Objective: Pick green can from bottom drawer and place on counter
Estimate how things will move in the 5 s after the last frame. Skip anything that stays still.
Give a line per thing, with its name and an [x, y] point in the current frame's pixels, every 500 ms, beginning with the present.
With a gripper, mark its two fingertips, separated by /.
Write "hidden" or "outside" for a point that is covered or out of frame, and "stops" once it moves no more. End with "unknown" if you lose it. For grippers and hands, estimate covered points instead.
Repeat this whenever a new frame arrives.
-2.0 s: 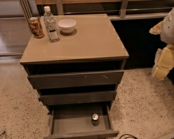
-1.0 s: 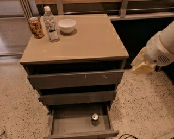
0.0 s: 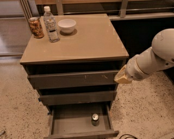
robot gripper: [115, 80]/[115, 77] [114, 88]/[114, 85] [112, 106]/[111, 103] [109, 114]/[109, 111] [108, 116]/[108, 114] [107, 118]/[107, 115] [105, 121]/[105, 118] [102, 122]/[103, 119] [99, 124]/[100, 120] [98, 125]/[99, 119] [97, 126]/[99, 116]

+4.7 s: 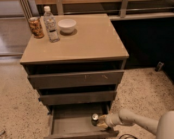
green can: [95, 119] [95, 119] [95, 119] [95, 120] [95, 120] [95, 120] [95, 121] [95, 119] [94, 116] [93, 115] [93, 111]
robot gripper: [97, 125]/[99, 118] [97, 127]/[99, 115] [96, 129]/[99, 112] [94, 126]/[97, 112] [93, 123]/[95, 113] [93, 123]/[95, 114] [94, 123]/[96, 114] [93, 121]/[96, 112] [91, 119]/[94, 109] [90, 118]/[93, 107] [91, 114]/[94, 104]

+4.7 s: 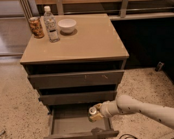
green can: [93, 114] [94, 109] [95, 96] [96, 81] [96, 74] [93, 60] [93, 55] [95, 49] [96, 46] [97, 43] [97, 43]
robot gripper: [90, 117]/[93, 107] [91, 112]/[94, 102] [92, 99]/[95, 87] [93, 84]/[96, 72] [92, 76]/[96, 64] [90, 61]/[94, 49] [90, 55]/[94, 44] [91, 49]/[95, 39] [93, 44]/[96, 35] [94, 42]/[97, 34] [94, 42]/[97, 34]

